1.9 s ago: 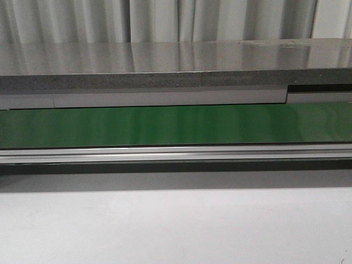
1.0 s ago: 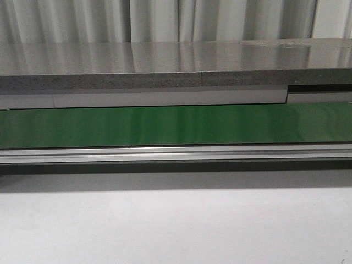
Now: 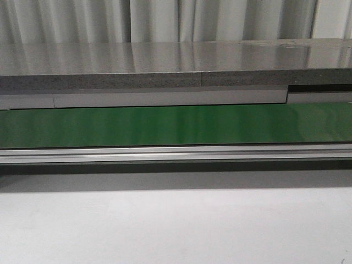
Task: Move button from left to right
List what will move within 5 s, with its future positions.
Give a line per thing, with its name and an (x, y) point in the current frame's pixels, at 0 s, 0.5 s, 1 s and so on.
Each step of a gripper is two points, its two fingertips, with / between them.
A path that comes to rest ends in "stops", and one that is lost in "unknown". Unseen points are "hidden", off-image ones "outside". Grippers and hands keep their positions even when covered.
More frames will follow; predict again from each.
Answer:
black push button with yellow cap: hidden hidden hidden (1, 114) (7, 118) (22, 122) (45, 122) (70, 121) (93, 121) (113, 120) (134, 120)

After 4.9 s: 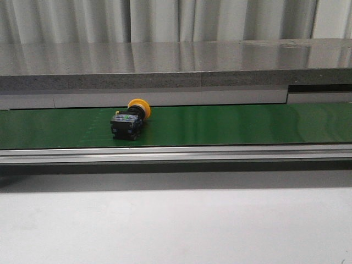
black push button with yellow cap: (130, 120) (151, 120) (173, 119) (193, 119) (214, 118) (237, 118) (261, 117) (280, 103) (297, 87) hidden hidden
robot's right gripper: outside outside outside outside outside (277, 54)/(324, 62) (244, 100)/(286, 105) (256, 120)/(282, 120) (264, 112)/(288, 111) outside outside

